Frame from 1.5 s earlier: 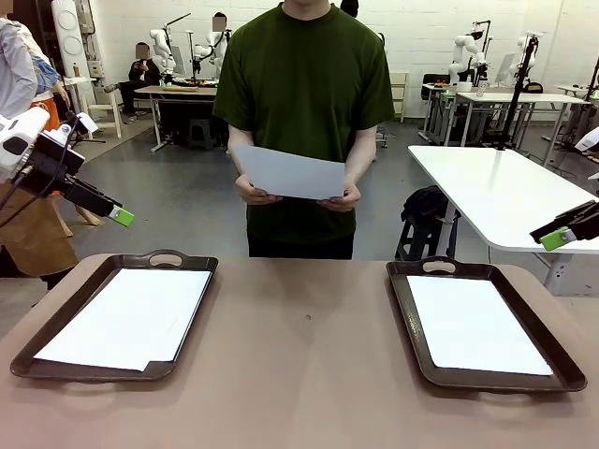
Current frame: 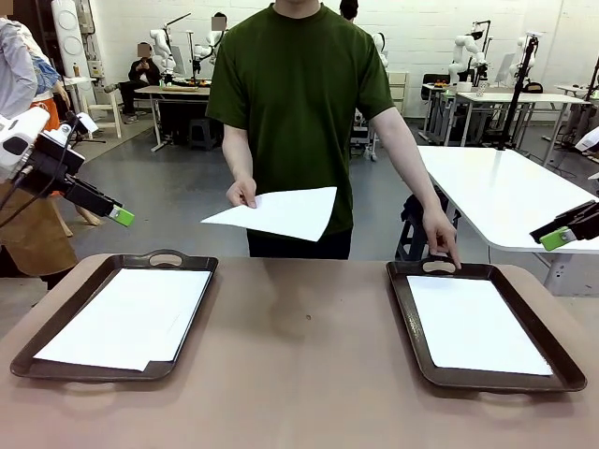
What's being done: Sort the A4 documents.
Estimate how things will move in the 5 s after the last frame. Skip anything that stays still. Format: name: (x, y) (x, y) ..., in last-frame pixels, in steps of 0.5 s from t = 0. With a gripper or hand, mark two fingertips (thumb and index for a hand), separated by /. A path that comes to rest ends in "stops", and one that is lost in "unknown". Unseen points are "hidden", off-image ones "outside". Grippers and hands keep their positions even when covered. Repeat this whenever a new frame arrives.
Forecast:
white A4 sheet: (280, 212) (285, 210) (289, 207) (288, 205) (289, 206) (292, 210) (295, 215) (296, 218) (296, 220) stops
robot's right gripper: (533, 240)/(542, 245) (502, 246)/(508, 240) (454, 232)/(465, 204) (397, 233)/(403, 196) (361, 247)/(362, 208) (336, 251)/(336, 211) (334, 232)/(332, 194) (321, 231)/(319, 202) (319, 225)/(319, 215) (319, 225)/(318, 224) (319, 224)/(319, 224)

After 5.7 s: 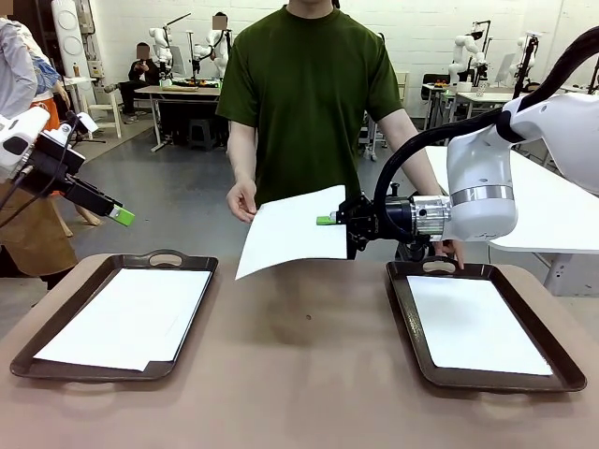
white A4 sheet: (295, 229) (310, 239) (313, 234) (389, 237) (421, 254) (423, 277) (432, 313) (451, 317) (470, 321) stops
hand on the left: (255, 212)/(253, 222) (264, 244)/(265, 251) (247, 251)/(246, 255) (258, 254)/(253, 256) (250, 252)/(248, 256) stops
hand on the right: (439, 254)/(462, 268) (440, 255)/(463, 270) (441, 256)/(464, 271) (444, 254)/(466, 268) (444, 235)/(461, 246) (408, 234)/(416, 246) (360, 244)/(364, 248) (360, 247)/(364, 251) stops
robot's right gripper: (319, 223)/(319, 222) (319, 223)/(319, 222) (321, 223)/(321, 222) (400, 227)/(400, 227) (422, 242)/(422, 242) (435, 267)/(435, 266) (448, 300)/(447, 299) (477, 309)/(477, 309) (487, 307)/(487, 307) (486, 305)/(482, 302) (502, 311)/(487, 304)

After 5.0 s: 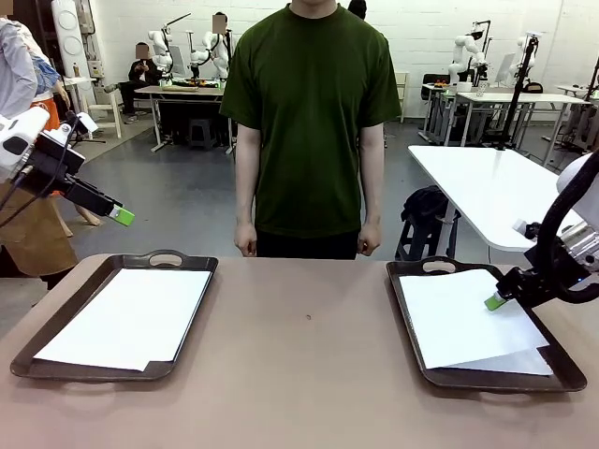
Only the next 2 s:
hand on the right: (359, 251)/(364, 255) (357, 252)/(361, 256) (340, 241)/(345, 247) (334, 3)/(341, 0) outside
robot's right gripper: (502, 311)/(487, 304) (529, 307)/(501, 303) stops

